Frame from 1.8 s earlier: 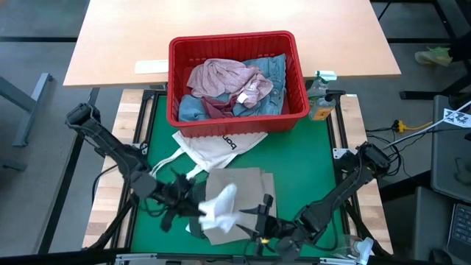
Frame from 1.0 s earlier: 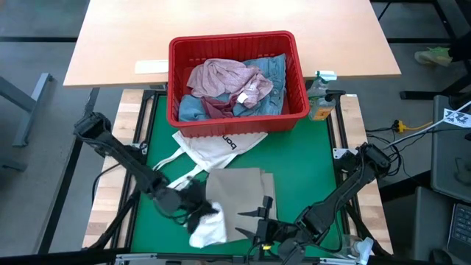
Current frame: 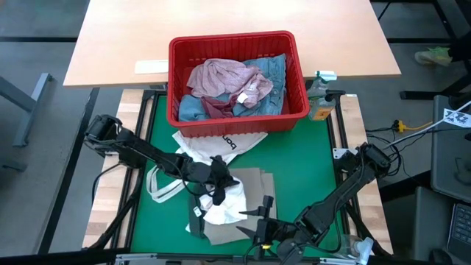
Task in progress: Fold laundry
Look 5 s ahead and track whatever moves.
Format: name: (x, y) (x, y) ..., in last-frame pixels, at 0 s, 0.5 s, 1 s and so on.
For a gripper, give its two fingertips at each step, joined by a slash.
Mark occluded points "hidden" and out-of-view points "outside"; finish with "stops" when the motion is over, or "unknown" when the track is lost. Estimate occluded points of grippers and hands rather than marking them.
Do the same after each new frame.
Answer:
white cloth: (224, 202) (225, 199) (225, 196) (225, 193) (225, 193) (225, 193) (225, 193) (225, 194) (219, 199) (206, 242) (214, 228)
robot's left gripper: (239, 183)/(239, 183) (240, 175)/(240, 181) (239, 179)/(238, 187) (228, 184)/(226, 190) (205, 195)/(203, 202) (208, 192)/(206, 203) (210, 192)/(209, 200) (210, 195)/(209, 197) (202, 204)/(202, 205) (181, 230)/(181, 230) (193, 210)/(193, 210)
robot's right gripper: (237, 225)/(240, 211) (234, 222)/(236, 209) (228, 210)/(231, 198) (234, 203)/(238, 192) (224, 198)/(229, 189) (223, 198)/(229, 189) (223, 194)/(229, 186) (226, 190)/(227, 189) (223, 206)/(223, 206) (231, 239)/(231, 238) (247, 214)/(247, 214)

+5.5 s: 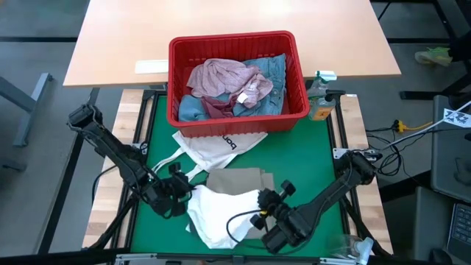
robot's left gripper: (196, 188)/(196, 188) (192, 182)/(192, 182) (192, 181)/(192, 182) (191, 178)/(193, 185) (203, 227)/(199, 235) (209, 237)/(205, 243) (212, 241)/(209, 248) (210, 240)/(206, 246) (213, 237)/(209, 243) (211, 239)/(210, 241) (212, 242)/(212, 242)
robot's right gripper: (260, 193)/(260, 192) (267, 187)/(268, 187) (268, 185)/(268, 185) (266, 187)/(270, 183) (264, 189)/(271, 183) (261, 191)/(269, 184) stops

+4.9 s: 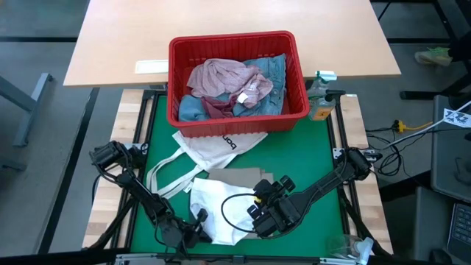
white cloth: (224, 210) (224, 210) (224, 210) (224, 210) (224, 210) (225, 210) (227, 206) (230, 201) stops
robot's left gripper: (212, 242)/(212, 242) (211, 244)/(211, 244) (212, 239)/(209, 246) (214, 234)/(210, 240) (212, 237)/(212, 237) (214, 238)/(214, 238) (224, 215)/(224, 215) (223, 191)/(223, 191) (221, 186)/(221, 187) (220, 182)/(222, 189) (219, 185)/(221, 193)
robot's right gripper: (259, 193)/(266, 186) (258, 193)/(266, 186) (258, 193)/(266, 186) (258, 193)/(266, 186) (258, 193)/(266, 186) (258, 194)/(265, 187) (260, 198)/(267, 191) (261, 199)/(266, 190) (262, 200)/(267, 192) (260, 202)/(265, 193) (269, 196)/(271, 187)

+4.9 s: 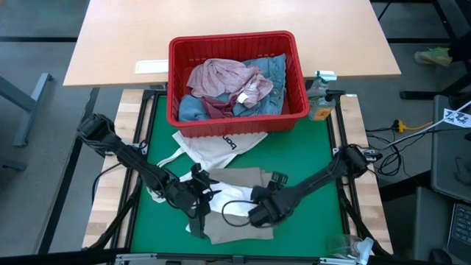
white cloth: (230, 199) (230, 199) (230, 199) (230, 200) (230, 200) (229, 201) (222, 201) (216, 199) stops
robot's left gripper: (220, 184)/(221, 191) (218, 189)/(219, 196) (218, 189)/(219, 196) (218, 190)/(219, 197) (218, 190)/(219, 197) (218, 191)/(219, 198) (214, 199)/(214, 206) (209, 207)/(209, 214) (213, 207)/(213, 214) (216, 201)/(216, 208) (219, 195)/(220, 202)
robot's right gripper: (268, 198)/(271, 188) (268, 195)/(269, 185) (265, 195)/(265, 186) (270, 197)/(269, 188) (270, 201)/(270, 195) (270, 203)/(270, 202) (236, 208)/(236, 208) (221, 186)/(221, 185) (222, 187)/(222, 187) (222, 191)/(223, 188) (223, 195)/(224, 187)

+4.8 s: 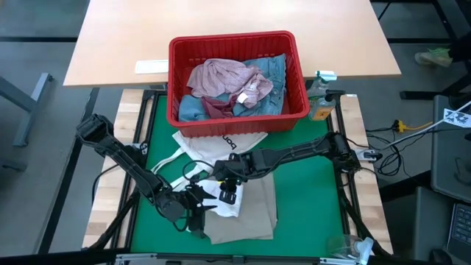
robot's left gripper: (217, 199)/(217, 206) (220, 197)/(220, 204) (219, 202)/(219, 208) (213, 196)/(213, 203) (191, 178)/(193, 184) (192, 181)/(195, 185) (193, 183)/(196, 186) (195, 185)/(198, 189) (196, 189)/(196, 190) stops
robot's right gripper: (221, 188)/(223, 180) (228, 208)/(229, 200) (232, 211)/(233, 203) stops

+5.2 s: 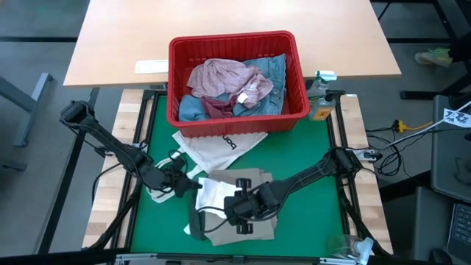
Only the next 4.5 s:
white cloth: (219, 198) (223, 199) (230, 200) stops
robot's left gripper: (202, 187)/(202, 187) (217, 189)/(217, 189) (238, 199)/(238, 199) (239, 201)/(239, 202) (241, 202)/(241, 208) (237, 207)/(236, 211) (224, 212)/(223, 215) (224, 212)/(223, 215) (223, 216)/(222, 219) (219, 213)/(219, 217)
robot's right gripper: (234, 210)/(234, 202) (234, 202)/(234, 194) (239, 200)/(240, 192) (241, 199)/(241, 191) (241, 199)/(241, 191) (241, 201)/(241, 193) (237, 204)/(238, 196) (238, 204)/(238, 196) (223, 215)/(224, 207) (225, 218)/(225, 211)

